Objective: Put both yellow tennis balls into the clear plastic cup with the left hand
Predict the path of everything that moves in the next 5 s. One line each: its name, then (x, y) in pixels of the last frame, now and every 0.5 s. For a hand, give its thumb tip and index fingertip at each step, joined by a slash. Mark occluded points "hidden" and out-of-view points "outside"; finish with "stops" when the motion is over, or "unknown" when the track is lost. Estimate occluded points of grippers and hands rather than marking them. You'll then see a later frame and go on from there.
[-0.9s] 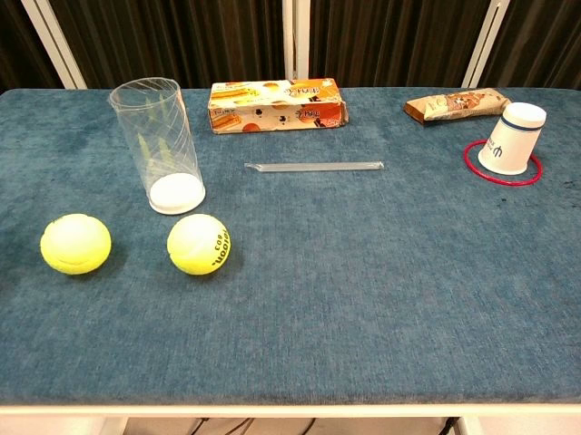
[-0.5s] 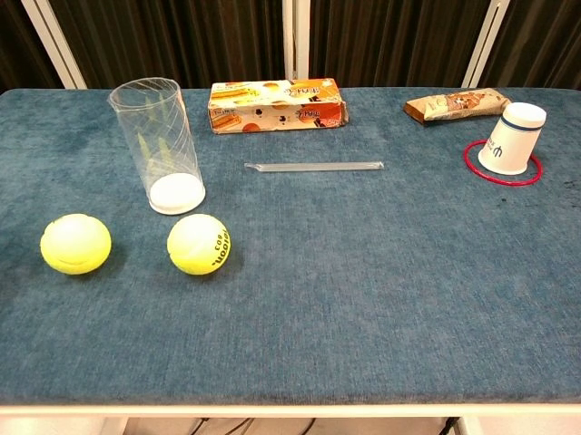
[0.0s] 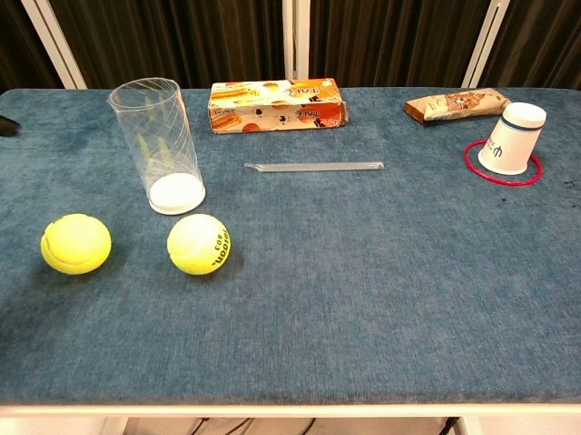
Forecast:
yellow tennis ball: (76, 244) (76, 244) (74, 246) (58, 203) (29, 59) (92, 46) (142, 101) (164, 169) (166, 178) stops
yellow tennis ball with black lettering: (199, 245) (199, 245) (199, 245) (199, 245) (199, 245) (199, 245) (199, 245) (200, 242) (201, 242) (203, 243) (204, 229)
left hand: (0, 217)/(18, 129) (34, 265)/(71, 170) (63, 287)/(100, 207) (64, 234)/(82, 176) (36, 97)/(47, 24) (101, 70)/(111, 5) (127, 75)/(153, 9) (140, 107)/(174, 25) (150, 240)/(207, 160) (171, 288)/(229, 214) (196, 273)/(234, 209)

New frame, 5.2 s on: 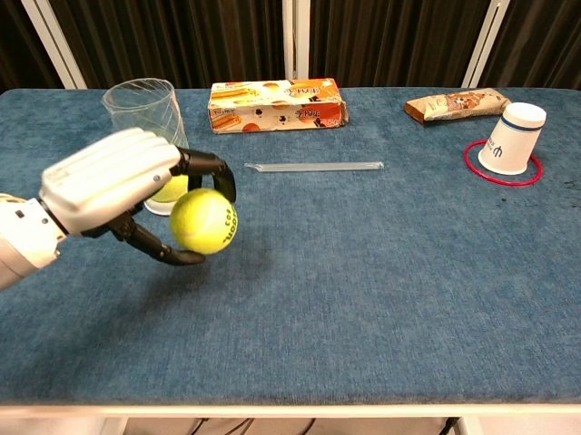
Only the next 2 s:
yellow tennis ball with black lettering: (203, 221) (160, 45) (130, 52) (138, 69) (160, 131)
left hand: (204, 259)/(232, 200) (174, 87)/(189, 19) (142, 88)/(157, 22) (130, 89)/(157, 18) (93, 77)/(118, 5)

